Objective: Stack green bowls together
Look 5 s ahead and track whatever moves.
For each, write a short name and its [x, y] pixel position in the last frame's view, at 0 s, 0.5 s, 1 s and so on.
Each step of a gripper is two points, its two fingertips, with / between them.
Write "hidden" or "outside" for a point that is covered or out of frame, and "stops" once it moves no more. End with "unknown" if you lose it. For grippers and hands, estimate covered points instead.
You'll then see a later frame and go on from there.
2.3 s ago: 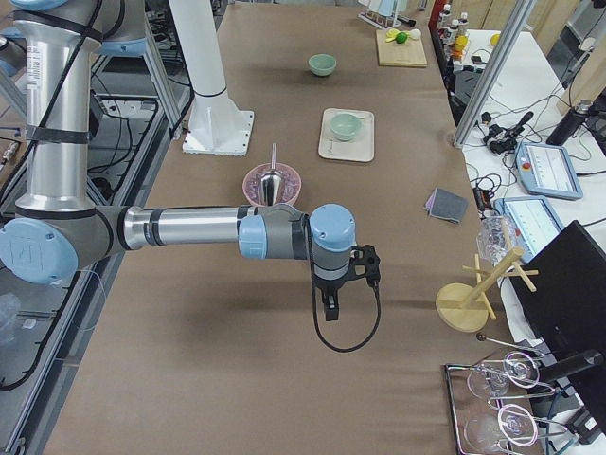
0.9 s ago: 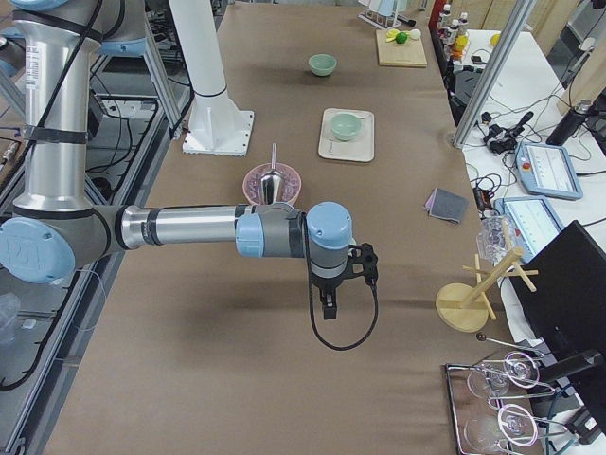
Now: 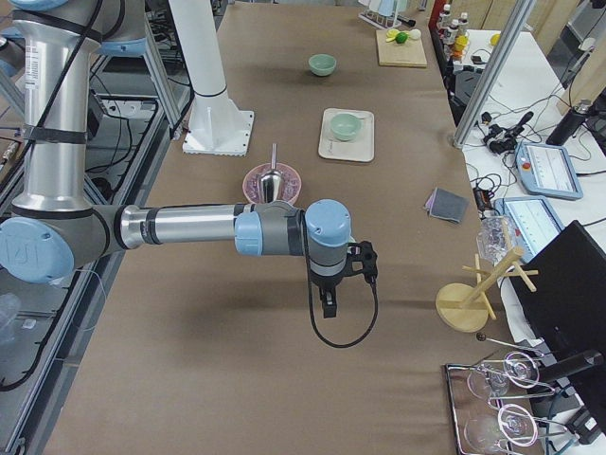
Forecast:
green bowl: hidden hidden hidden hidden hidden [334, 255] [338, 247] [345, 233] [356, 203] [371, 160] [370, 139]
robot's left gripper: outside outside outside [349, 3]/[347, 10] [350, 16]/[349, 23] [351, 17]/[349, 25] [350, 18]/[349, 25] [348, 21]/[347, 28] [333, 40]/[333, 49] [324, 47]/[323, 54] [322, 52]/[322, 58]
robot's right gripper: [324, 277]/[328, 311] [325, 275]/[330, 308] [335, 263]/[341, 295] [343, 248]/[348, 276] [338, 256]/[343, 282] [340, 253]/[344, 277] [339, 259]/[340, 274] [341, 257]/[341, 259] [356, 213]/[356, 214] [368, 171]/[367, 172] [365, 146]/[365, 147]

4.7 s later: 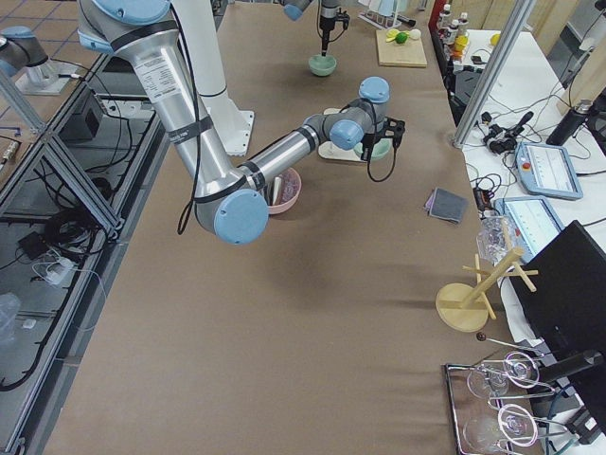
green bowl: [372, 147] [368, 134] [365, 120] [359, 116] [354, 112] [351, 114] [349, 118] [347, 123] [347, 123] hidden hidden
green bowl: [322, 64] [322, 64] [322, 64] [321, 67] [320, 69] [321, 70] [322, 70] [323, 71] [337, 75] [345, 90] [350, 108]
robot's left gripper: [323, 49]/[322, 56] [323, 53]/[322, 59] [323, 55]/[322, 60] [320, 59]/[320, 60] [319, 61]/[319, 61] [318, 61]/[318, 61] [318, 61]/[318, 61] [321, 62]/[321, 62] [335, 67]/[335, 67] [347, 80]/[348, 80] [348, 100]/[348, 100]
robot's right gripper: [367, 159]/[367, 160] [364, 141]/[364, 142] [361, 133]/[361, 133] [355, 123]/[355, 124] [352, 121]/[352, 122] [349, 124]/[349, 125] [346, 126]/[346, 126] [347, 124]/[344, 131] [353, 117]/[347, 135] [362, 138]/[356, 159] [363, 157]/[359, 179]

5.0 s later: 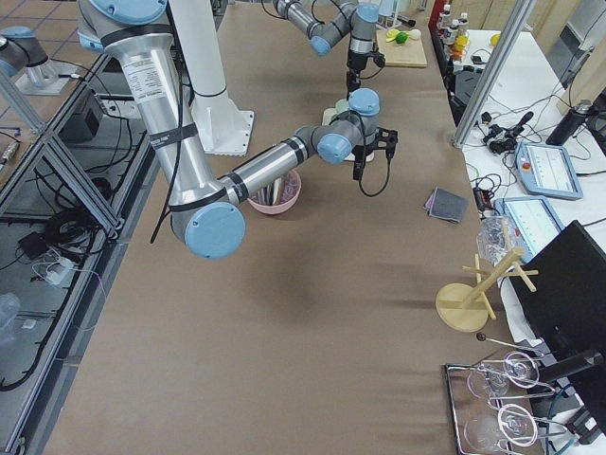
robot's left gripper: [348, 100]/[348, 100] [345, 105]/[345, 105] [344, 103]/[344, 104] [344, 103]/[344, 103] [347, 93]/[351, 99] [355, 59]/[357, 64] [353, 24]/[349, 31] outside/[343, 6] outside/[339, 1] stops
robot's right gripper: [363, 157]/[359, 179] [363, 161]/[360, 183] [363, 162]/[360, 184] [363, 162]/[360, 184] [366, 163]/[362, 185] [372, 194]/[371, 219] [366, 239]/[370, 268] [364, 258]/[370, 288] [365, 263]/[372, 294] [366, 259]/[374, 290] [365, 257]/[373, 287]

